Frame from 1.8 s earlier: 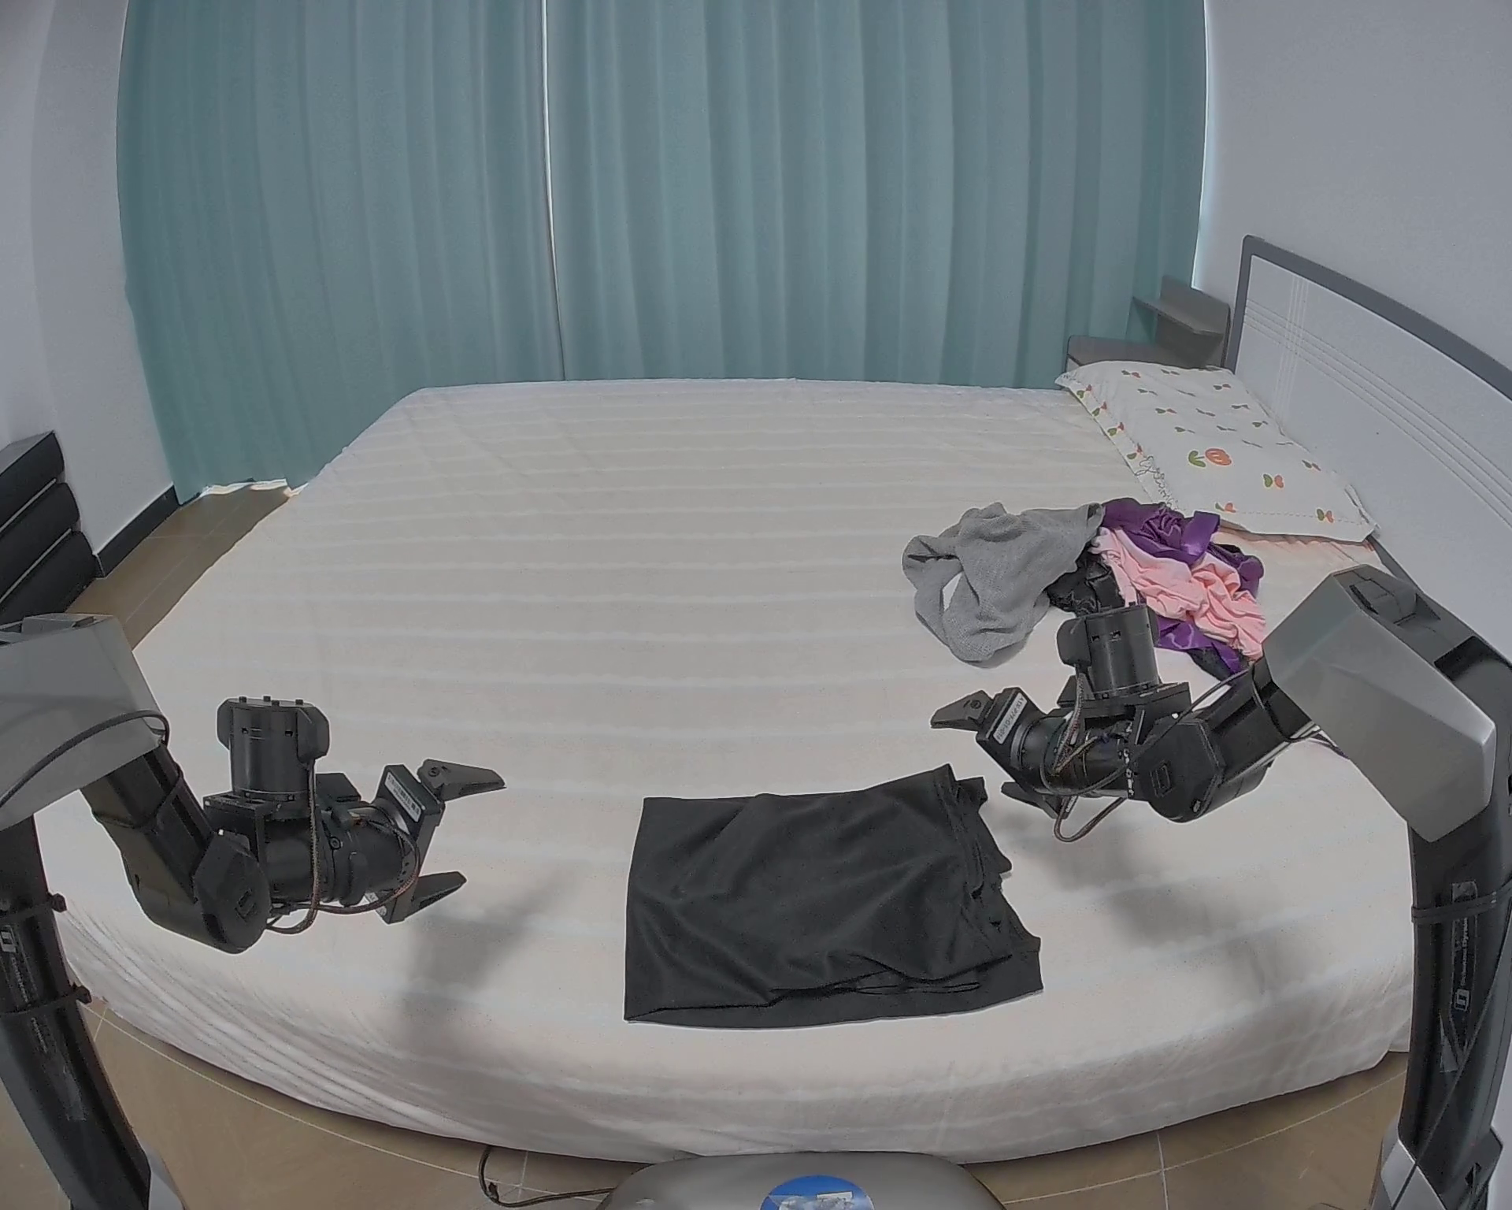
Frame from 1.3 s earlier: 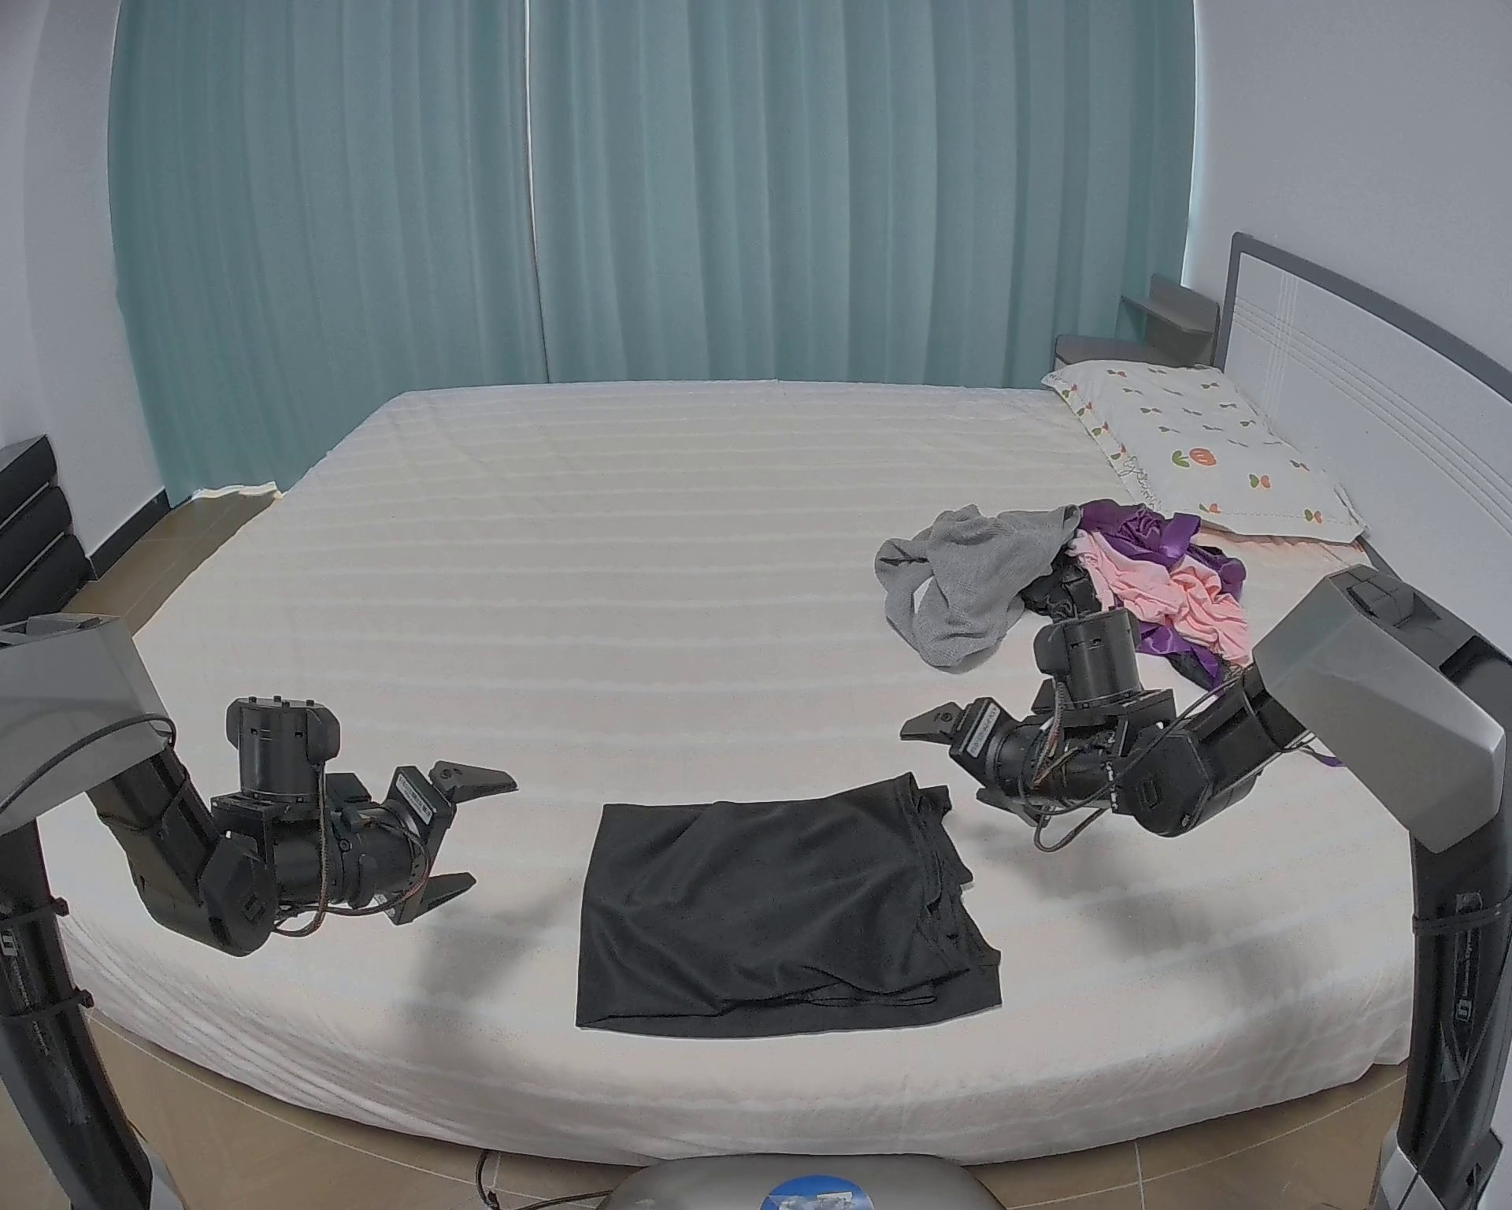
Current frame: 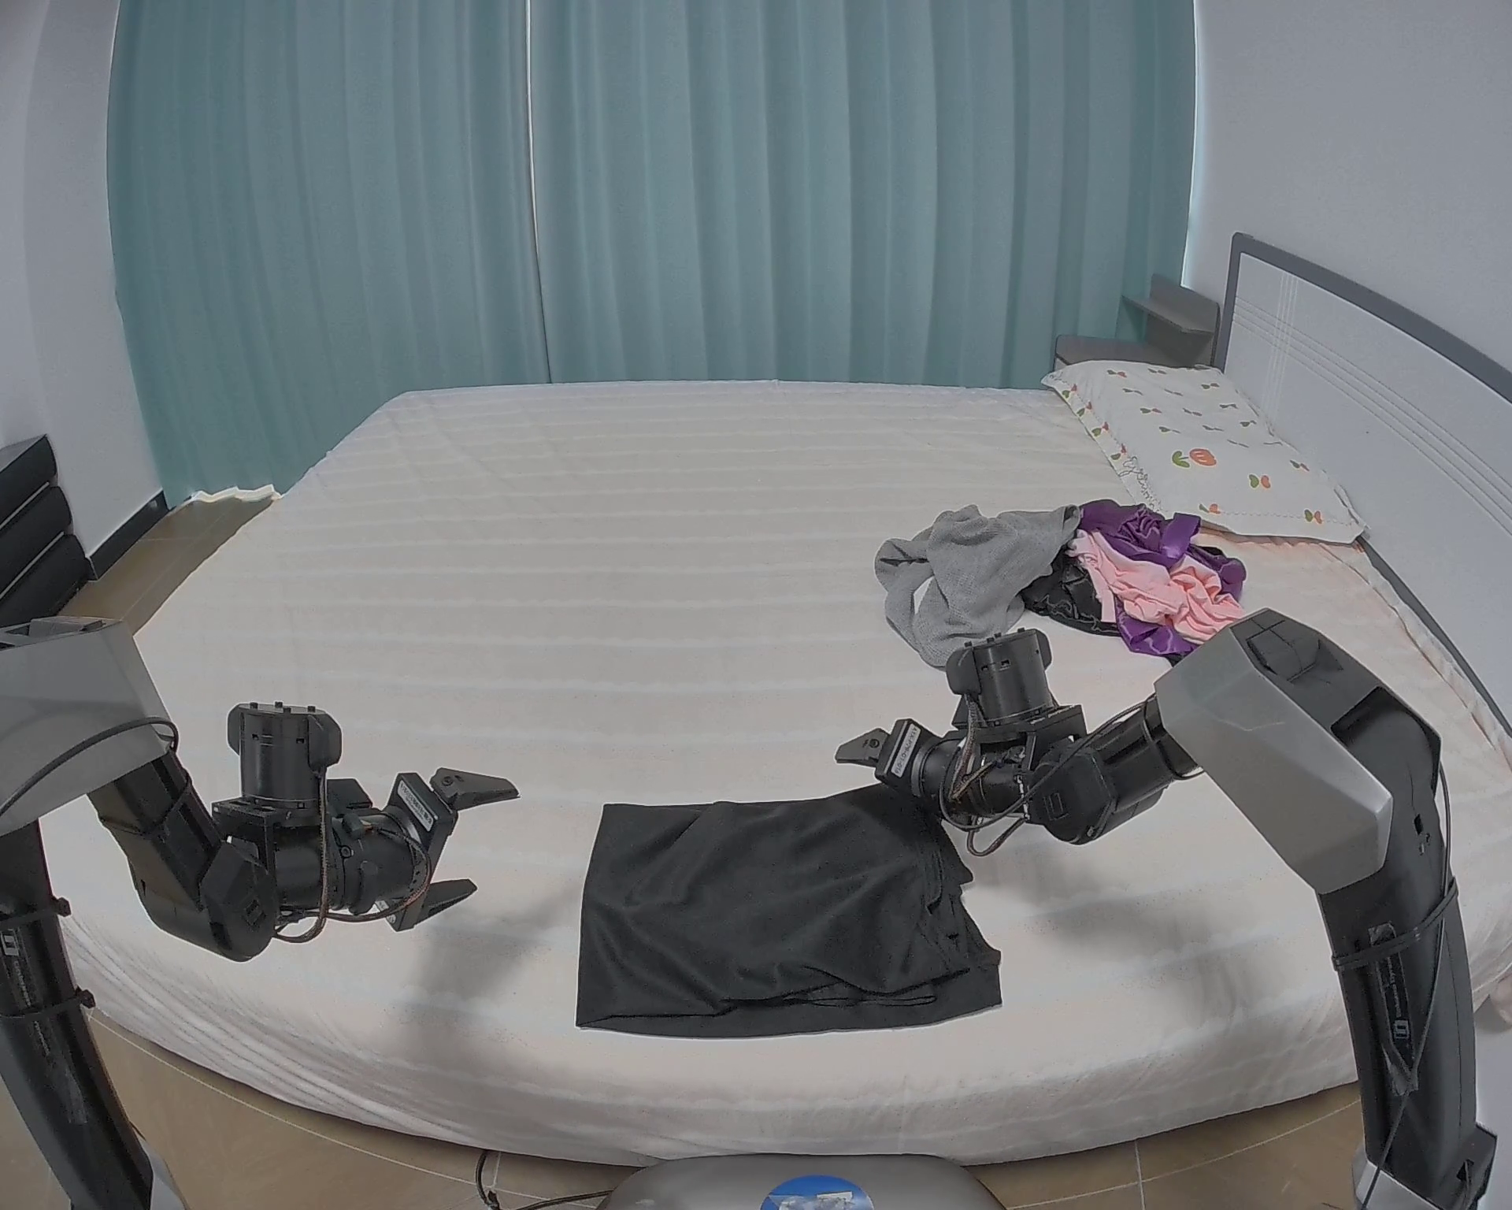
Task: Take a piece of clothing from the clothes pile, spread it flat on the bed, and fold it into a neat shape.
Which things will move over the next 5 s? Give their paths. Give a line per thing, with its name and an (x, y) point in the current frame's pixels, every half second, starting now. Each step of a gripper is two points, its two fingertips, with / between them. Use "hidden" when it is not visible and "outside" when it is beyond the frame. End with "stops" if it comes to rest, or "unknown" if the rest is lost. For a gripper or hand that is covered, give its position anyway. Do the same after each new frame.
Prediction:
robot's right gripper: (845, 751)/(915, 794) (925, 775)/(929, 778) (937, 769)/(948, 775) (912, 792)/(992, 836) (879, 886)/(966, 905) (903, 923)/(956, 928) (974, 949)/(979, 949) (1003, 971)/(1008, 971) (949, 935)/(1034, 936) (903, 770)/(976, 815) (899, 753)/(967, 804)

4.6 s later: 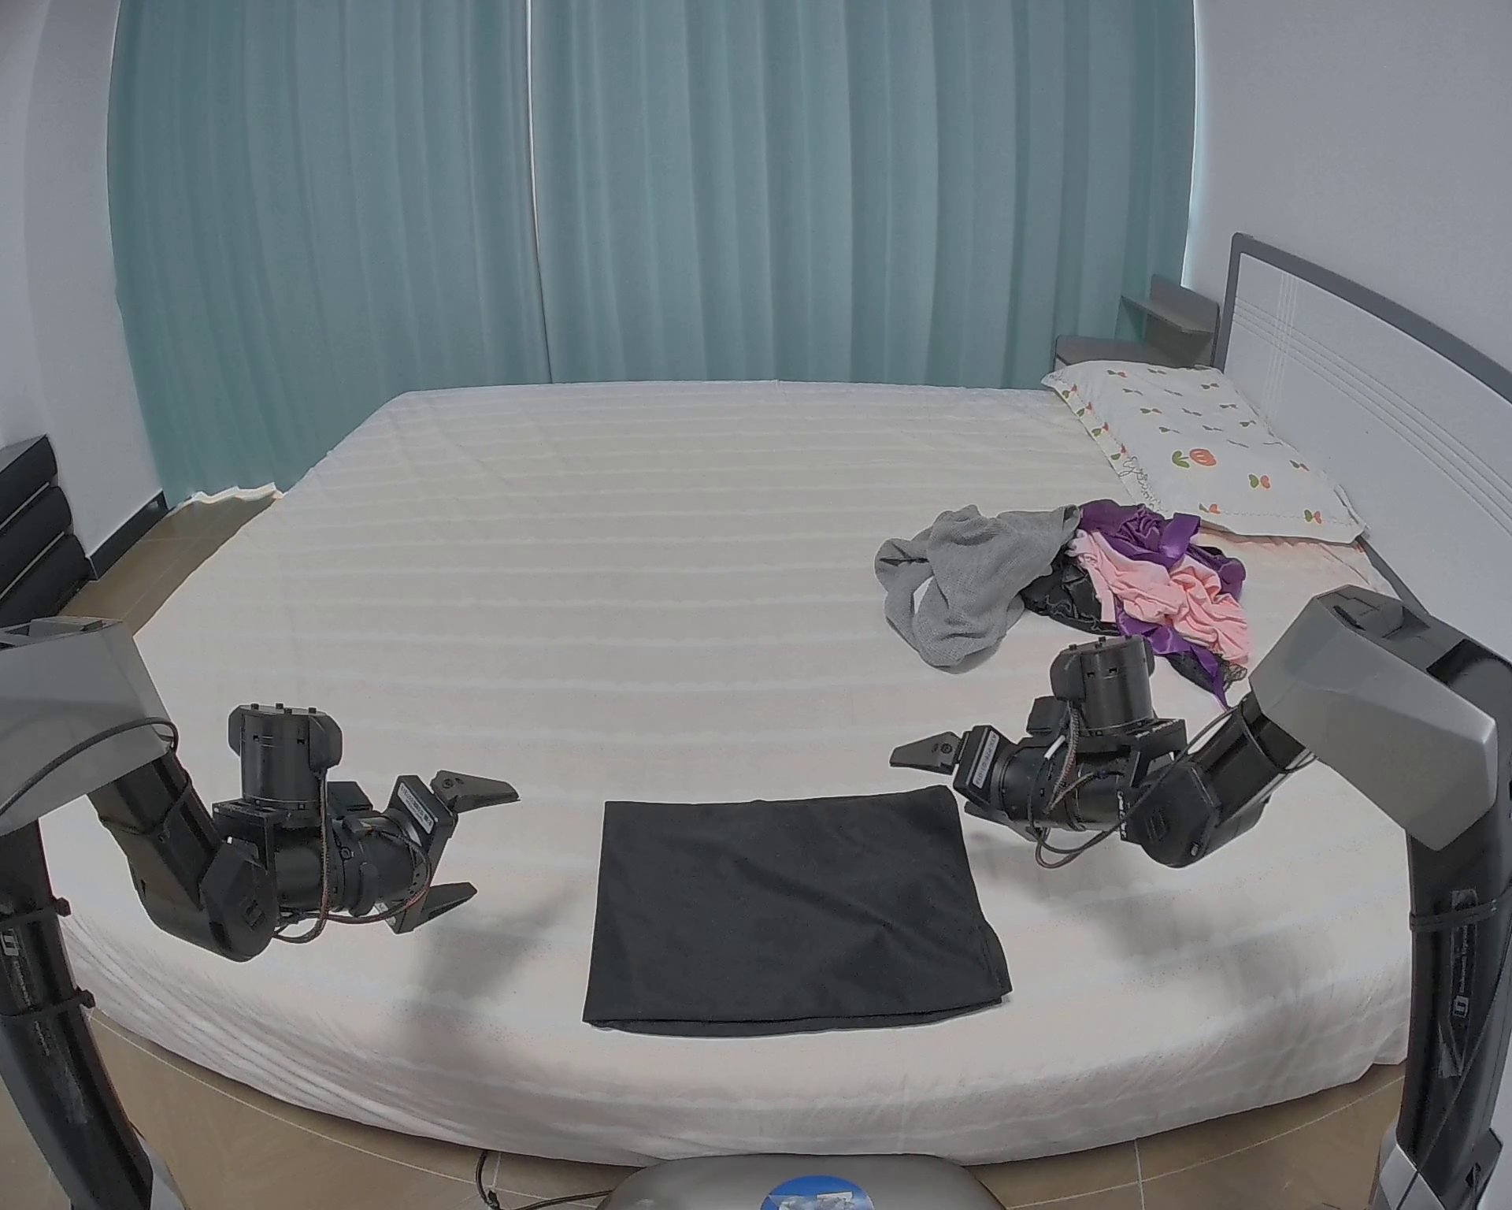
robot's right gripper: (898, 753)/(969, 802) (901, 757)/(963, 804) (945, 776)/(948, 779) (964, 775)/(968, 778) (943, 762)/(993, 802) (962, 870)/(1033, 908) (951, 939)/(1028, 961) (995, 962)/(1000, 963) (1006, 974)/(1010, 975) (988, 967)/(1032, 978) (1003, 846)/(1061, 899)

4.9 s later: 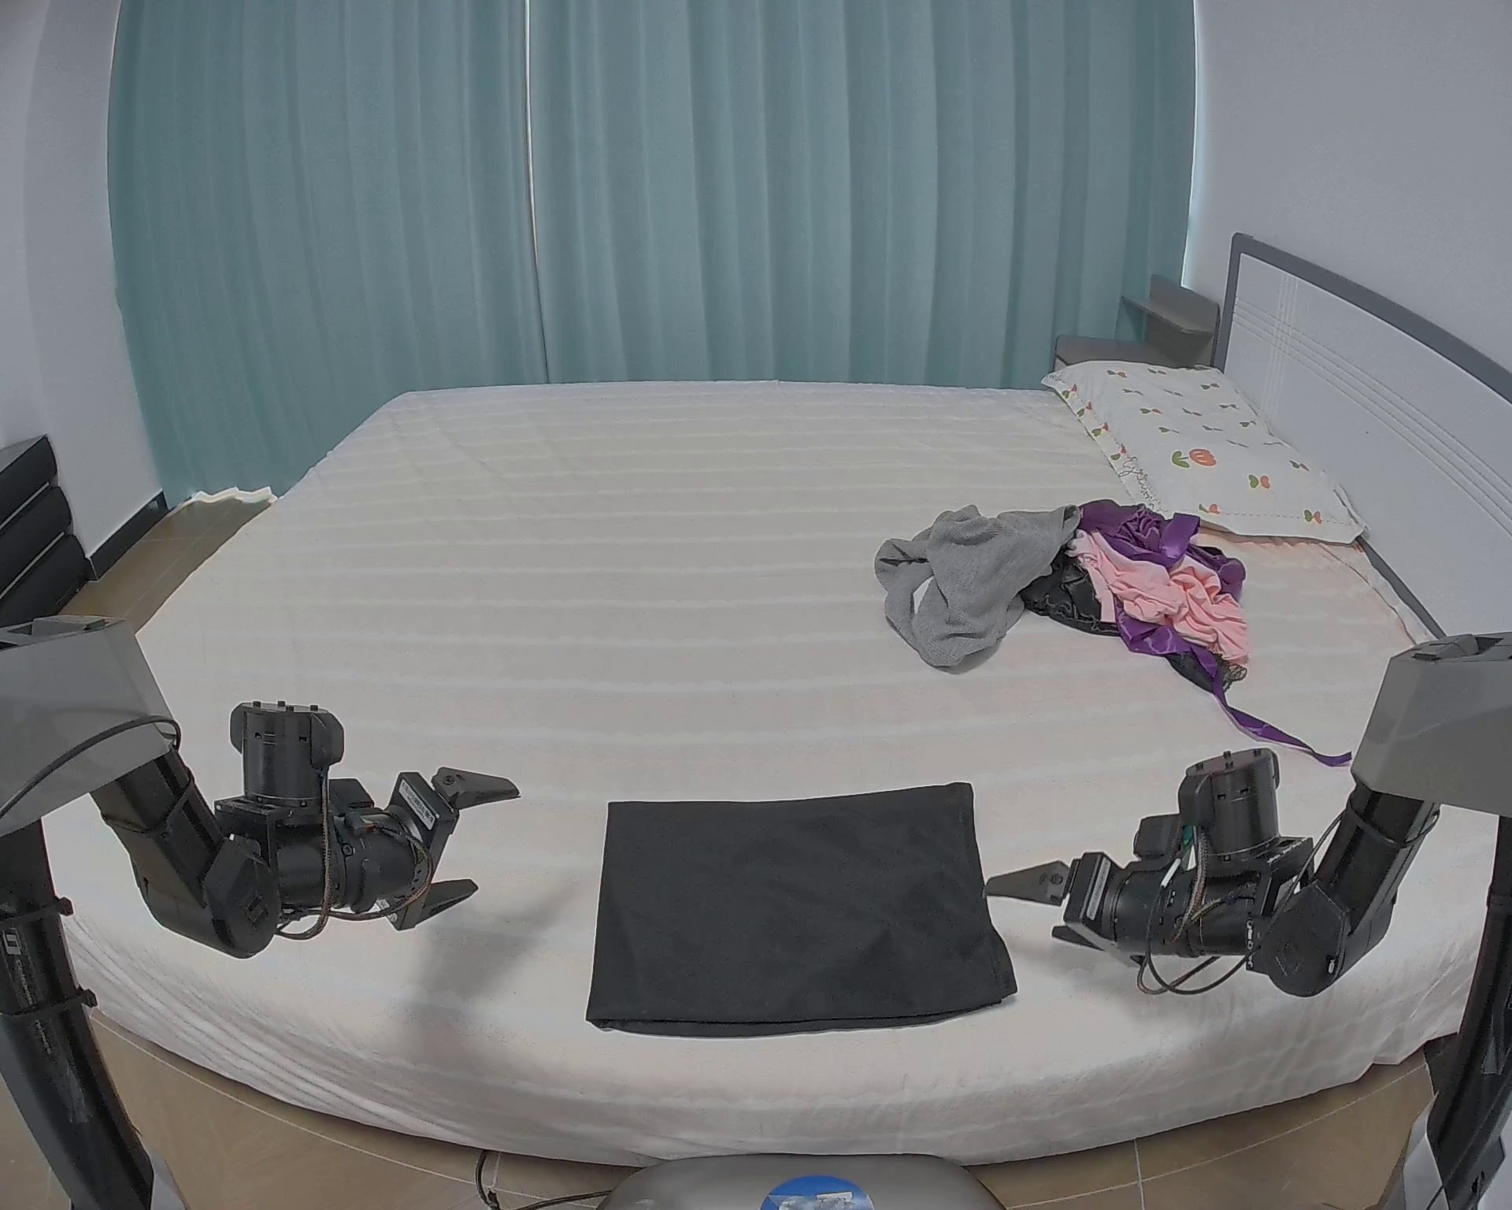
black shirt: (798, 912) (756, 915) (754, 924) (754, 924) (754, 924) (753, 924) (751, 924) (752, 925) (755, 927) stops
robot's left gripper: (474, 885)/(514, 794) (484, 886)/(528, 797) (500, 916)/(574, 867) (535, 923)/(622, 895) (549, 922)/(632, 892) (587, 900)/(593, 897) (584, 906)/(590, 903) (581, 906)/(587, 903) (576, 892)/(581, 889) (568, 892)/(573, 889) (558, 897)/(563, 893)
robot's right gripper: (992, 881)/(1058, 926) (1014, 839)/(1065, 899) (1011, 849)/(1063, 908) (1008, 853)/(1060, 912) (1006, 846)/(1058, 905) (1007, 845)/(1059, 904) (1008, 846)/(1059, 904) (1007, 846)/(1059, 905) (1006, 847)/(1058, 906) (1001, 849)/(1053, 907) (993, 855)/(1047, 912)

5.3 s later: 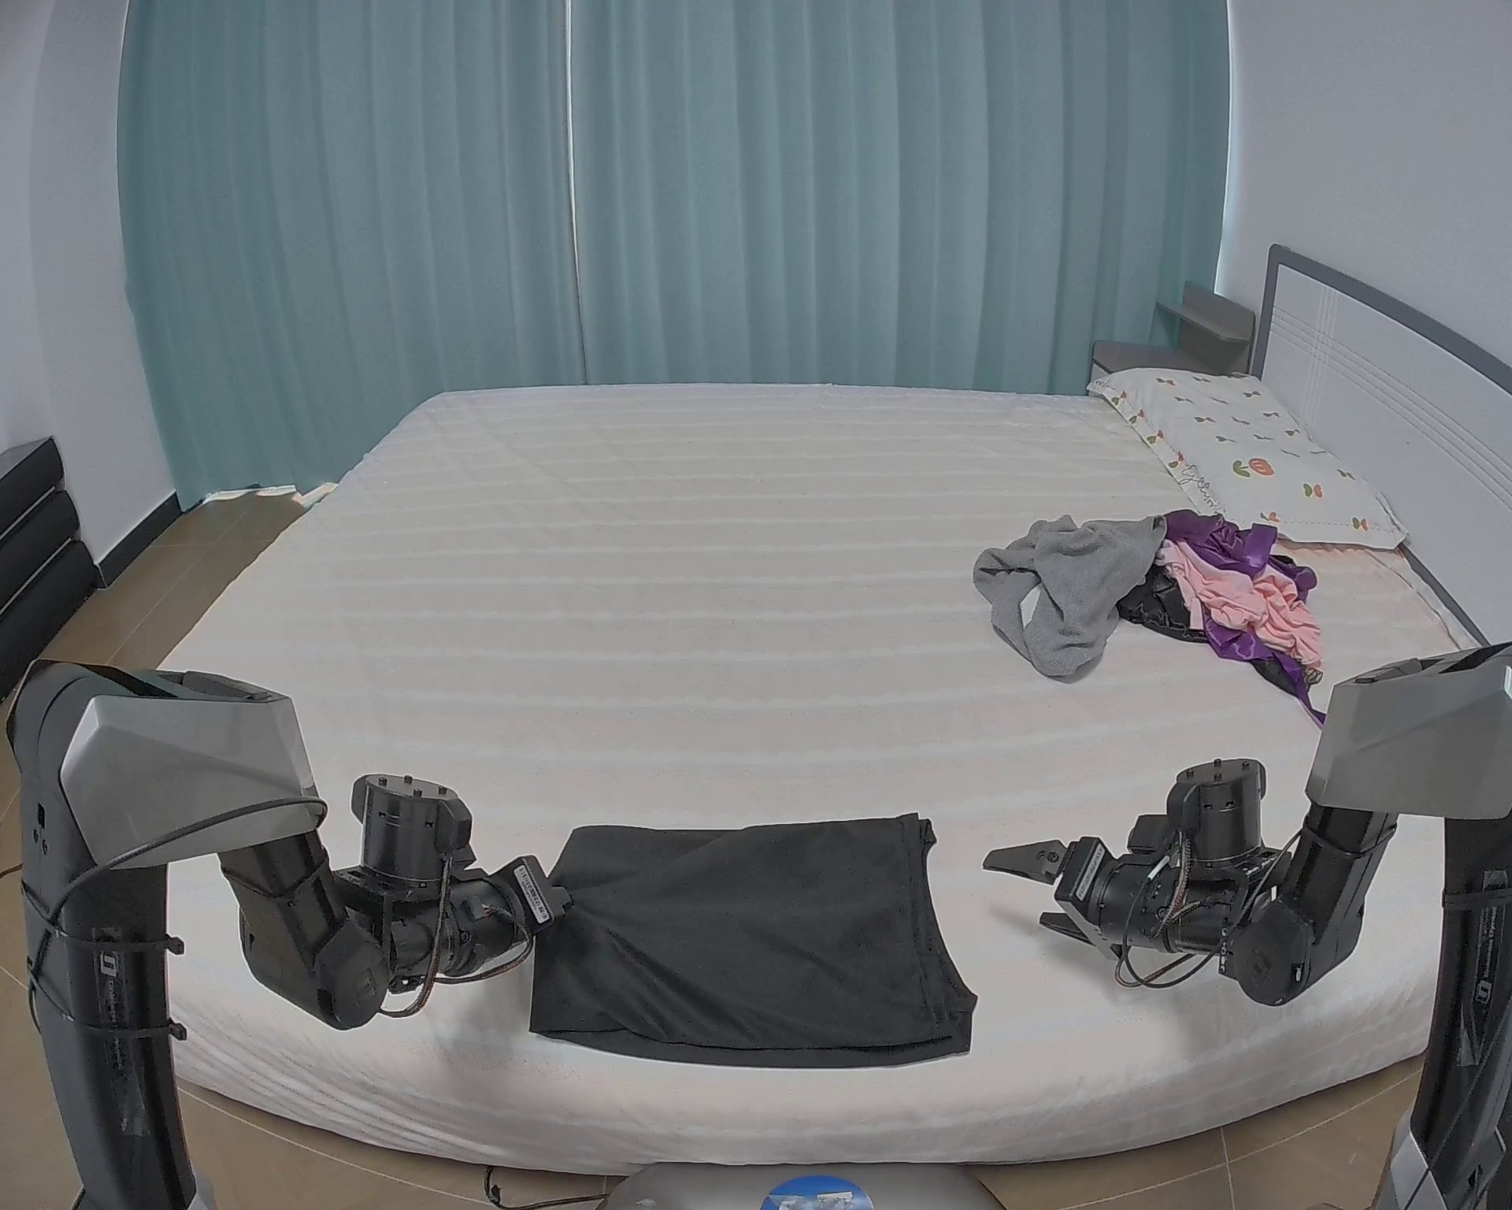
robot's left gripper: (556, 901)/(561, 898) (555, 905)/(560, 901) (548, 907)/(554, 904) (541, 915)/(546, 911) (547, 923)/(552, 919) (557, 934)/(563, 931) (522, 941)/(600, 889) (541, 888)/(617, 840) (559, 861)/(564, 858) (542, 855)/(547, 853) (497, 896)/(569, 835)

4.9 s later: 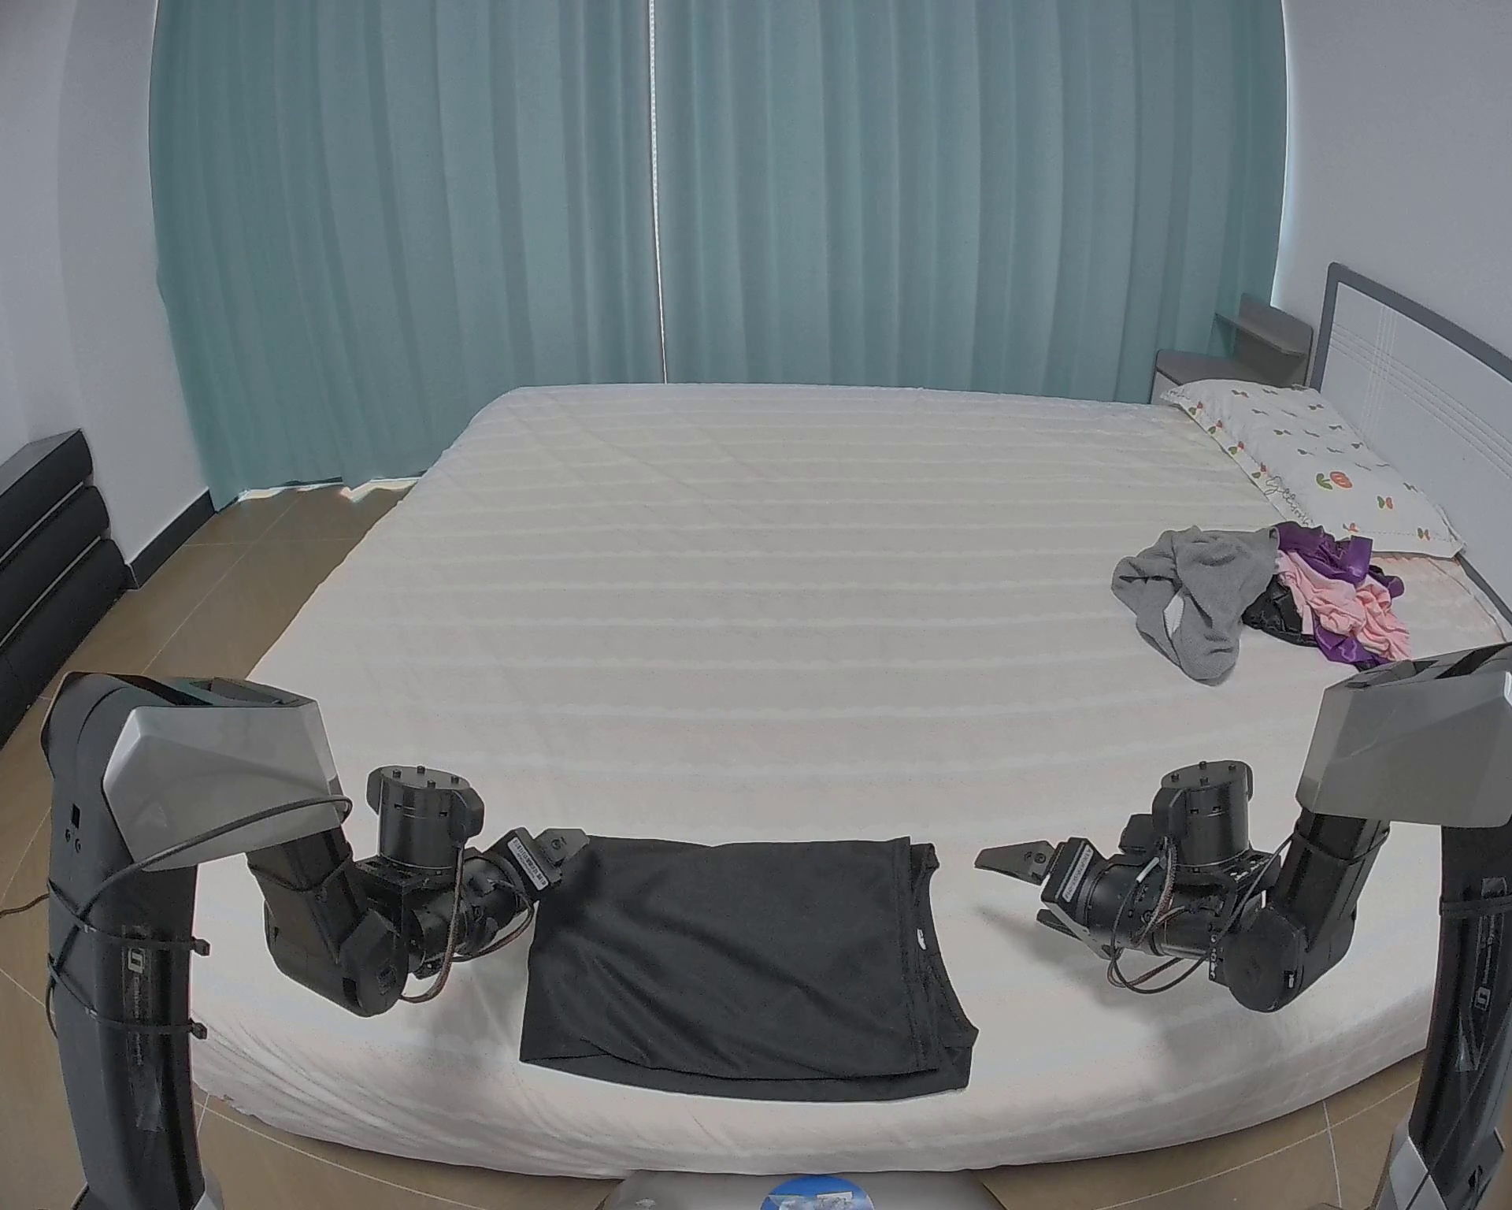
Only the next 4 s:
robot's left gripper: (507, 896)/(579, 841) (429, 848)/(498, 777) (299, 761)/(374, 696) (179, 806)/(259, 768) (47, 861)/(126, 876) outside/(13, 926) outside/(21, 979) (13, 954)/(115, 1015) (76, 995)/(189, 1076)
robot's right gripper: (983, 854)/(1041, 910) (1057, 798)/(1117, 855) (1188, 753)/(1253, 781) (1283, 822)/(1349, 811) (1354, 998)/(1429, 934) (1480, 1012)/outside (1491, 1019)/outside (1494, 956)/outside (1426, 1010)/outside

